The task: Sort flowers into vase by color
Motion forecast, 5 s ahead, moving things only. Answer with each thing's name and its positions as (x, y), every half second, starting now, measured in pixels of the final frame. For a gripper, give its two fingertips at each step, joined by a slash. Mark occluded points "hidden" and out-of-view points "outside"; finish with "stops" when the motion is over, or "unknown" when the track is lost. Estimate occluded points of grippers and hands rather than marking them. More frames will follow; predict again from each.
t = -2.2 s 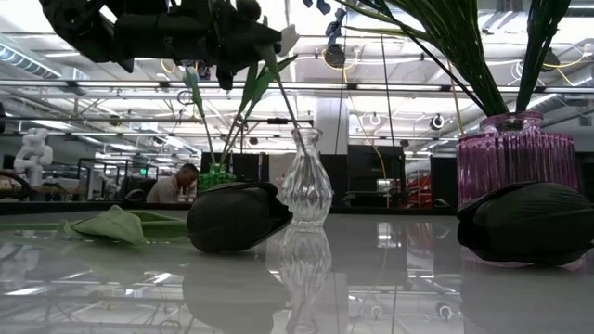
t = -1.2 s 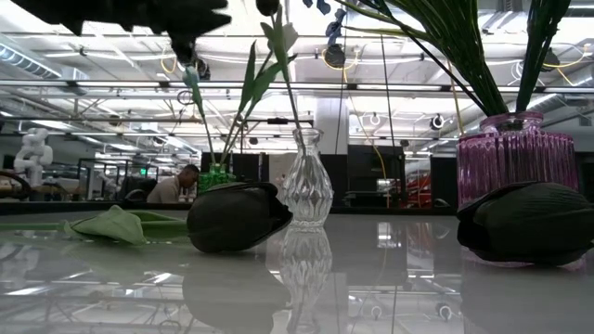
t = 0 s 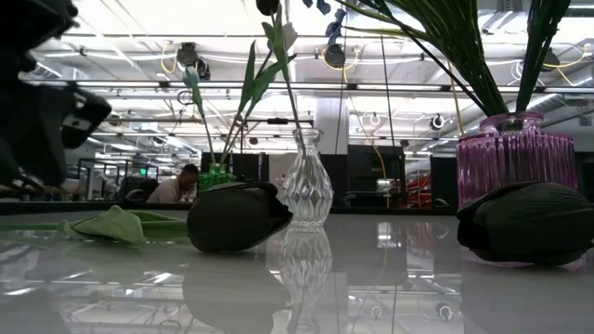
black tulip with green stem: (158, 223) (158, 225) (169, 219) hidden hidden hidden hidden hidden hidden hidden (316, 37)
robot's left gripper: (67, 184)/(19, 184) (78, 232)/(36, 244) (57, 238)/(53, 239) outside outside outside outside outside outside outside outside

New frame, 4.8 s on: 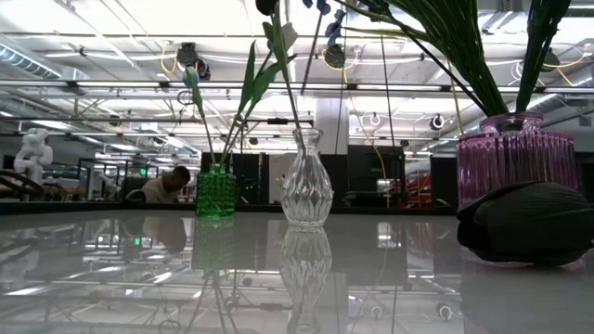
black tulip with green stem: (316, 32) (316, 45) (316, 58) (324, 71) (338, 87) (332, 77) stops
robot's right gripper: outside (327, 4)/(327, 7) (314, 28)/(314, 30) (313, 28)/(314, 42) outside outside outside/(477, 23) (572, 7)/(544, 44) outside outside outside

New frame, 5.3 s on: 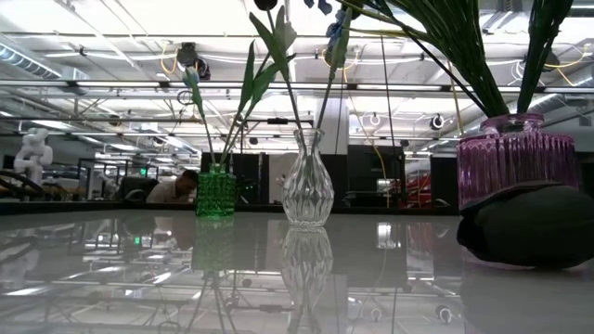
black tulip with green stem: (533, 227) hidden hidden hidden hidden hidden hidden hidden hidden (308, 30) (305, 40)

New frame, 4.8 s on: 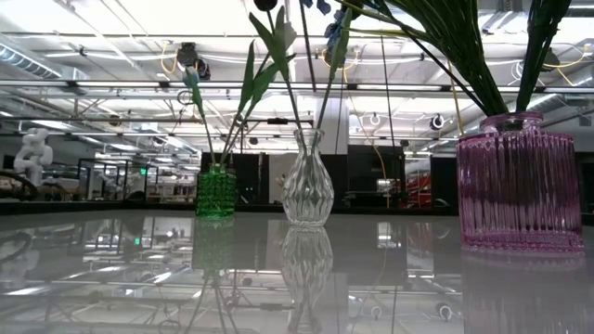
black tulip with green stem: (306, 37) (304, 44) (303, 48) (303, 51) (300, 64) (298, 71) (303, 82) stops
robot's left gripper: outside outside outside outside outside outside outside outside outside outside (145, 25)/(139, 20)
robot's right gripper: outside outside outside outside outside outside outside outside outside outside (540, 12)/(540, 13)

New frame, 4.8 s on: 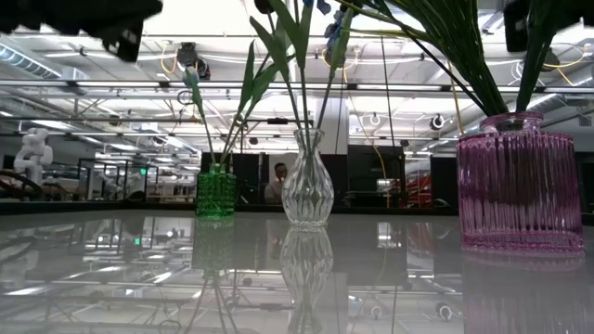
robot's left gripper: (156, 2)/outside (145, 38)/(140, 34) (177, 54)/(173, 52) (176, 63)/(173, 60) (157, 66)/(153, 63) (144, 78)/(140, 75) (140, 78)/(135, 75) (140, 80)/(135, 77) (139, 81)/(135, 78) (129, 76)/(129, 76) (131, 71)/(131, 71)
robot's right gripper: outside (560, 29)/(560, 29) (508, 36)/(508, 36) (486, 63)/(486, 63) (495, 56)/(495, 56) (491, 34)/(491, 34) (477, 64)/(477, 64) (472, 84)/(472, 84) stops

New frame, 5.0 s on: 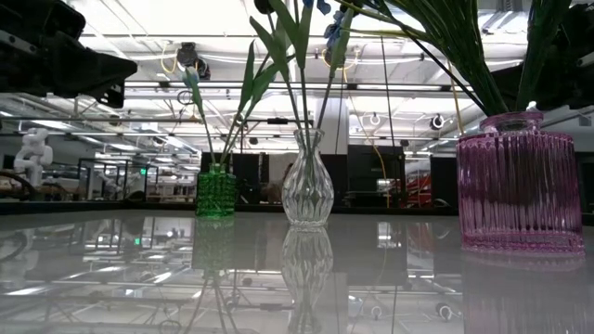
robot's left gripper: (131, 71)/(131, 71) (138, 76)/(138, 76) (143, 78)/(142, 78) stops

